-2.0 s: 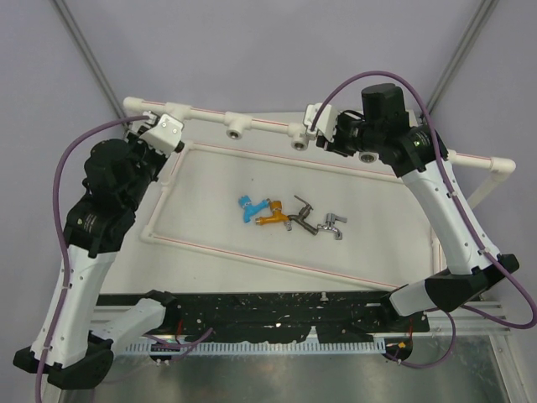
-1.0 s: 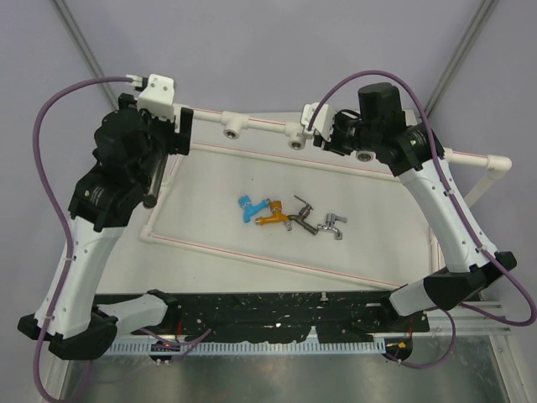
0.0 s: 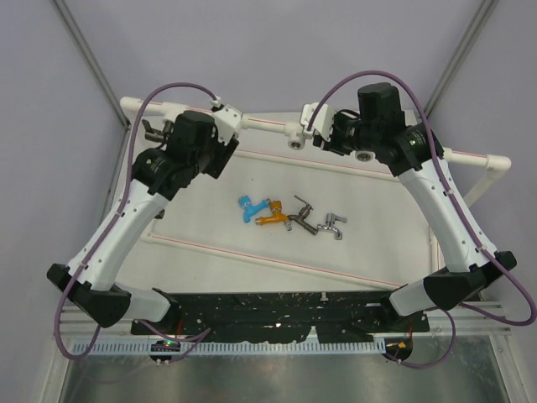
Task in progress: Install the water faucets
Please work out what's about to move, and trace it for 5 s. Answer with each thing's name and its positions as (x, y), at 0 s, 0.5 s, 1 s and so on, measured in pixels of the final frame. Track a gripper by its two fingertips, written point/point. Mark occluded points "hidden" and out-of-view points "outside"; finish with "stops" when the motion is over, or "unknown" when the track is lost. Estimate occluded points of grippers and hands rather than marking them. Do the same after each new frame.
robot's left gripper: (200, 147)/(219, 159) (174, 121)/(208, 132) (139, 112)/(163, 113) (146, 125)/(151, 125) (144, 137)/(150, 137) (137, 157)/(156, 151) (132, 143)/(159, 134) (127, 146)/(145, 134) (132, 160)/(147, 148) (123, 144)/(146, 129) (142, 135)/(157, 122)

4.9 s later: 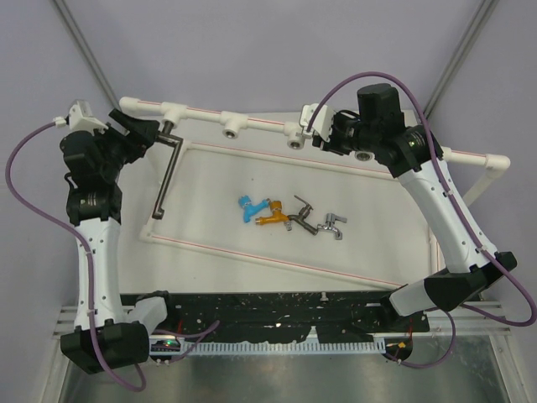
dark metal faucet with long spout: (166, 162) (167, 163) (147, 155) (144, 151) (143, 149) (143, 151) (139, 151) (138, 151) (140, 151) (146, 154) (157, 158)
robot's left gripper: (138, 136)/(155, 121) (150, 130)/(158, 125) (183, 126)/(188, 126) (192, 137)/(206, 140) (152, 123)/(176, 125) (181, 130)/(185, 131) (174, 134)/(204, 141) (124, 127)/(151, 117) (147, 136)/(162, 125) (152, 126)/(158, 123) (164, 126)/(174, 127)

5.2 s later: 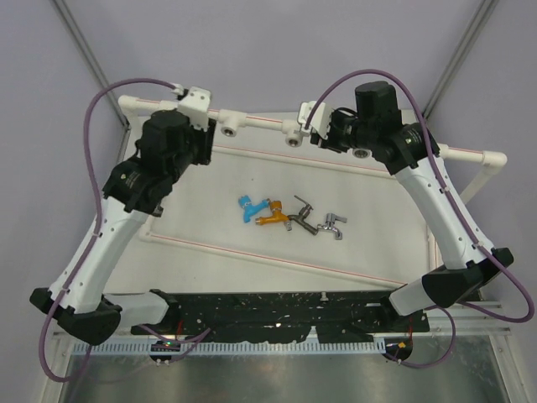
dark metal faucet with long spout: (163, 160) (164, 160) (165, 160) (158, 158) (149, 156) (131, 146) (133, 146) (133, 146) (133, 146) (133, 144) (138, 148)
robot's left gripper: (194, 135)/(211, 140) (187, 139)/(217, 144) (132, 138)/(155, 126) (151, 131)/(158, 128) (161, 127)/(173, 129) (214, 153)/(223, 158) (124, 123)/(161, 120) (125, 135)/(151, 126) (125, 142)/(142, 140) (132, 141)/(135, 142) (139, 142)/(142, 144)
robot's right gripper: (316, 139)/(318, 127) (315, 138)/(318, 127) (315, 138)/(318, 127) (315, 138)/(318, 127) (314, 138)/(317, 127) (308, 134)/(311, 122) stops

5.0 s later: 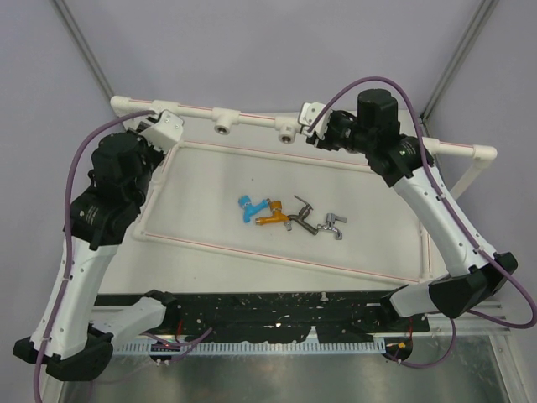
dark metal faucet with long spout: (138, 149) (140, 147) (138, 145) (137, 144) (136, 147) (144, 149) (148, 150) (153, 151) (156, 152) (158, 152) hidden
robot's left gripper: (140, 142)/(143, 144) (177, 128)/(204, 149) (85, 108)/(129, 104) (123, 124)/(151, 111) (141, 127)/(154, 121) (148, 120)/(158, 120) (157, 122)/(171, 126) (159, 122)/(179, 129) (164, 125)/(178, 135) (190, 120)/(217, 145) (149, 118)/(184, 132)

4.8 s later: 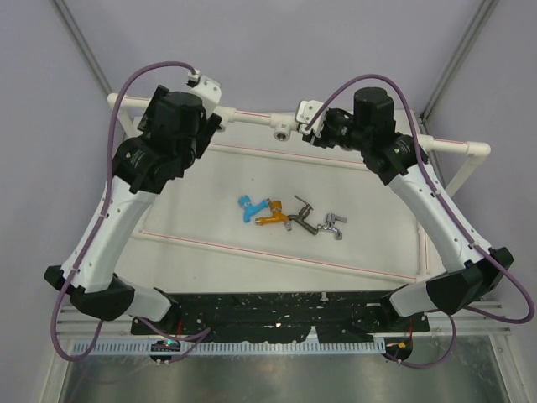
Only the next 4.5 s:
white pipe frame with threaded sockets: (290, 173) (290, 173) (290, 173) (290, 174) (291, 167) (291, 160) (291, 154) stops
dark metal faucet with long spout: hidden (148, 148) (148, 147) (149, 146) (148, 136) (147, 125) (145, 115) stops
robot's left gripper: (157, 116)/(192, 134) (144, 122)/(171, 134) (155, 126)/(162, 132) (157, 124)/(162, 134) (136, 98)/(176, 122) (89, 191)/(132, 186) (129, 222)/(164, 219) (146, 225)/(180, 224) (143, 226)/(176, 222) (142, 223)/(175, 219)
robot's right gripper: (300, 131)/(304, 118) (300, 131)/(304, 118) (300, 131)/(304, 119) (301, 132)/(304, 119) (297, 126)/(301, 114) (288, 107)/(294, 94) (305, 105)/(330, 84) (388, 114)/(436, 107) (394, 186)/(434, 185) (393, 199)/(432, 197)

